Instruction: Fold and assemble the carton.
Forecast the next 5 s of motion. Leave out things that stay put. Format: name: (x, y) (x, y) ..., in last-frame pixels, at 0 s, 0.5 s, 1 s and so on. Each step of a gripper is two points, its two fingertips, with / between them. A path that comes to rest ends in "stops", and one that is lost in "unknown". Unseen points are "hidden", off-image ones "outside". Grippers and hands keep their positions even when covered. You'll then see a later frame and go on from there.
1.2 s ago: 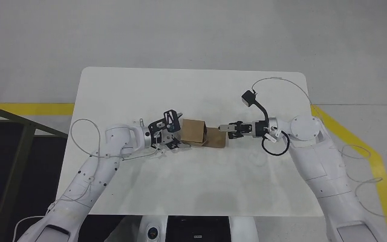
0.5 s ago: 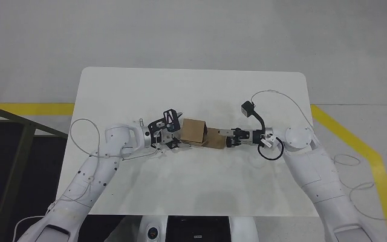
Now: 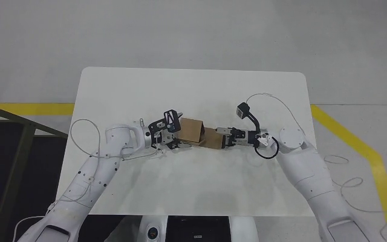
brown cardboard carton: (197, 133) (193, 132) (191, 132) (189, 132) stops
robot's right gripper: (217, 130)/(217, 141) (217, 125)/(211, 136) (209, 125)/(206, 135) (203, 126)/(200, 135) (199, 129)/(199, 135) (198, 132)/(199, 136) (199, 132)/(201, 135) (200, 133)/(201, 135) (200, 135)/(202, 136) (198, 135)/(200, 135) (195, 134)/(197, 135)

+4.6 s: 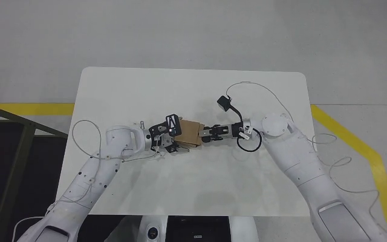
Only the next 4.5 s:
robot's left gripper: (181, 118)/(189, 152) (181, 118)/(189, 152) (180, 119)/(188, 153) (180, 119)/(188, 152) (181, 119)/(188, 152) (177, 118)/(185, 151) (159, 105)/(171, 142) (135, 77)/(158, 108) (114, 57)/(143, 84) (108, 58)/(138, 83)
robot's right gripper: (198, 134)/(199, 135) (195, 134)/(197, 135) (200, 133)/(202, 134) (203, 134)/(203, 134) (197, 135)/(198, 135) (201, 133)/(202, 133) (208, 127)/(209, 127) (232, 108)/(233, 98) (257, 90)/(267, 73) (262, 86)/(275, 69)

